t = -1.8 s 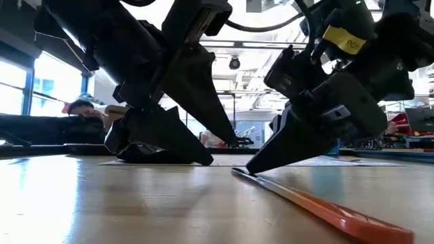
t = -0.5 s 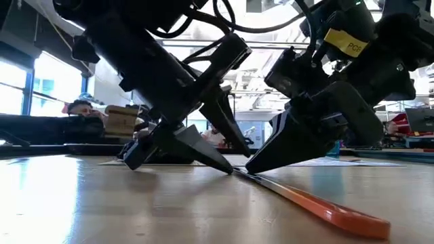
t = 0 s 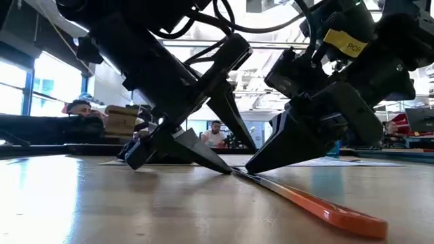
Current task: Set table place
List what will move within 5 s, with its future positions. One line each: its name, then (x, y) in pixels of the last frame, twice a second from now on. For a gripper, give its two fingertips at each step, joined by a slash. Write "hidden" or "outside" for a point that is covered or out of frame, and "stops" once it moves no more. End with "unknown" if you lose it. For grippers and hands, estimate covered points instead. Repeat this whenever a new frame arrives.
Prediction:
orange-handled knife: (320, 207) (305, 209) (303, 209) (303, 209) (300, 209) (300, 209) (304, 208) (321, 201) (350, 191) (373, 180) (376, 163)
left gripper: (230, 171)/(255, 150) (249, 163)/(276, 136) (237, 157)/(266, 134) (222, 145)/(240, 130) (230, 158)/(243, 147) (239, 173)/(258, 152) (244, 173)/(265, 153) (250, 173)/(266, 156) (257, 173)/(266, 162) (264, 168)/(268, 163) (274, 147)/(277, 143)
right gripper: (250, 171)/(246, 167) (248, 173)/(244, 168) (248, 172)/(245, 168) (253, 167)/(249, 162) (259, 160)/(255, 155) (261, 165)/(257, 160) (262, 174)/(257, 169) (262, 172)/(256, 168) (264, 171)/(259, 166) (274, 156)/(276, 154) (315, 90)/(353, 99)

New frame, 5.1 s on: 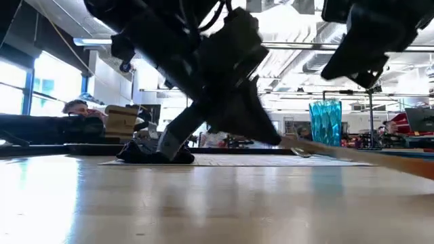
orange-handled knife: (376, 159) (381, 148) (383, 137) (384, 127) (387, 112) (387, 102) (385, 107) (381, 122) (353, 129) (325, 136) (320, 138)
left gripper: (276, 142)/(279, 139) (292, 123)/(295, 118) (305, 105)/(309, 99) (313, 91)/(318, 83) (318, 81)/(323, 73) (319, 80)/(324, 71) (317, 83)/(321, 75) (317, 83)/(321, 66) (274, 74)/(279, 62) (232, 65)/(237, 57) (222, 70)/(226, 64)
right gripper: (323, 77)/(368, 87) (352, 105)/(360, 91) (373, 126)/(357, 103) (380, 131)/(359, 123) (384, 100)/(366, 114) (382, 97)/(373, 108) (380, 103)/(372, 110) (365, 108)/(359, 115) (337, 118)/(333, 125) (309, 128)/(306, 135) (305, 133)/(305, 139)

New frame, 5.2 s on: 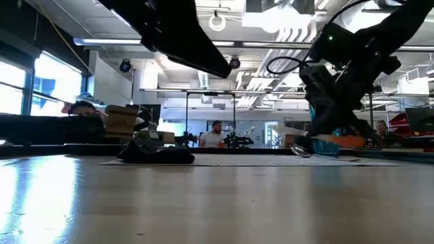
orange-handled knife: (324, 138) (322, 152) (318, 155) (318, 157) (321, 159) (321, 159) (321, 160) (323, 161) (330, 162) stops
light placemat: (250, 161) (250, 161) (250, 161) (253, 161) (254, 161) (254, 161) (253, 161) (254, 161) (259, 162) stops
blue drinking glass: (325, 127) (325, 127) (325, 127) (327, 127) (327, 127) (327, 127) (327, 127) (329, 128) (333, 128) stops
metal spoon: (317, 155) (317, 155) (317, 155) (318, 155) (318, 155) (318, 155) (318, 155) (323, 155) (334, 157) (338, 157) (338, 157)
left gripper: (227, 77)/(231, 70) (237, 70)/(241, 62) (237, 70)/(241, 62) (237, 70)/(241, 62) (223, 72)/(227, 65) (160, 93)/(164, 89) (133, 129)/(138, 125) (124, 111)/(129, 107) (122, 68)/(127, 64) (110, 66)/(115, 62) (103, 109)/(108, 105)
right gripper: (309, 134)/(311, 139) (312, 151)/(315, 152) (307, 155)/(312, 158) (300, 153)/(316, 155) (304, 140)/(322, 149) (345, 128)/(356, 134) (369, 158)/(382, 161) (376, 162)/(391, 164) (389, 161)/(406, 166) (381, 141)/(394, 154) (341, 112)/(354, 124)

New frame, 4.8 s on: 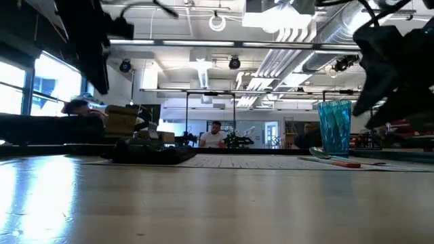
orange-handled knife: (332, 163) (332, 163) (332, 163) (332, 163) (332, 163) (332, 163) (332, 163) (332, 163) (338, 163) (351, 163) (359, 163)
black plate: (106, 150) (106, 150) (106, 150) (106, 150) (130, 133) (160, 111) (198, 99) (241, 126) (247, 146) (256, 147) (261, 155)
light placemat: (260, 162) (260, 162) (260, 162) (260, 162) (260, 162) (260, 162) (260, 162) (261, 162) (264, 162) (269, 163) (271, 164)
black cloth napkin: (149, 154) (149, 154) (149, 154) (149, 154) (149, 154) (149, 154) (149, 154) (150, 154) (155, 154) (160, 155) (162, 156)
blue drinking glass: (335, 128) (335, 128) (335, 128) (335, 128) (335, 128) (335, 128) (335, 128) (336, 128) (339, 128) (343, 128) (344, 128)
metal spoon: (338, 157) (338, 157) (338, 157) (338, 157) (338, 157) (338, 157) (338, 157) (339, 157) (344, 158) (353, 158) (359, 159)
left gripper: (103, 94)/(108, 90) (104, 131)/(108, 126) (92, 146)/(108, 139) (100, 152)/(112, 145) (120, 130)/(129, 123) (143, 100)/(151, 95) (173, 86)/(180, 81) (215, 129)/(221, 121) (233, 149)/(241, 140) (259, 150)/(267, 142) (273, 132)/(279, 125)
right gripper: (354, 115)/(368, 127) (321, 108)/(333, 119) (311, 137)/(326, 144) (300, 143)/(327, 145) (302, 122)/(324, 129) (306, 95)/(320, 107) (309, 69)/(317, 86) (311, 55)/(318, 74) stops

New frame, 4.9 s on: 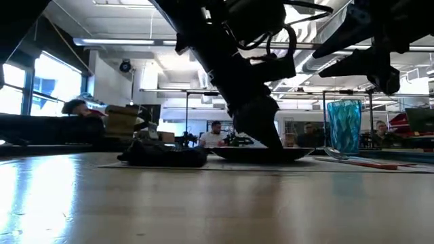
left gripper: (277, 157)/(282, 149) (248, 51)/(253, 46) (176, 25)/(181, 21) (133, 34)/(137, 30) (119, 41)/(123, 36) (116, 39)/(119, 34) (104, 28)/(107, 23) (92, 31)/(95, 26) (95, 45)/(97, 41) (102, 54)/(104, 49) (102, 54)/(104, 49)
right gripper: (314, 56)/(320, 75) (310, 52)/(315, 71) (293, 28)/(295, 43) (297, 18)/(298, 22) (328, 45)/(329, 50) (336, 54)/(337, 58) (338, 43)/(339, 47) (339, 45)/(340, 49) (340, 47)/(340, 52) (340, 51)/(340, 56) (340, 55)/(340, 60)

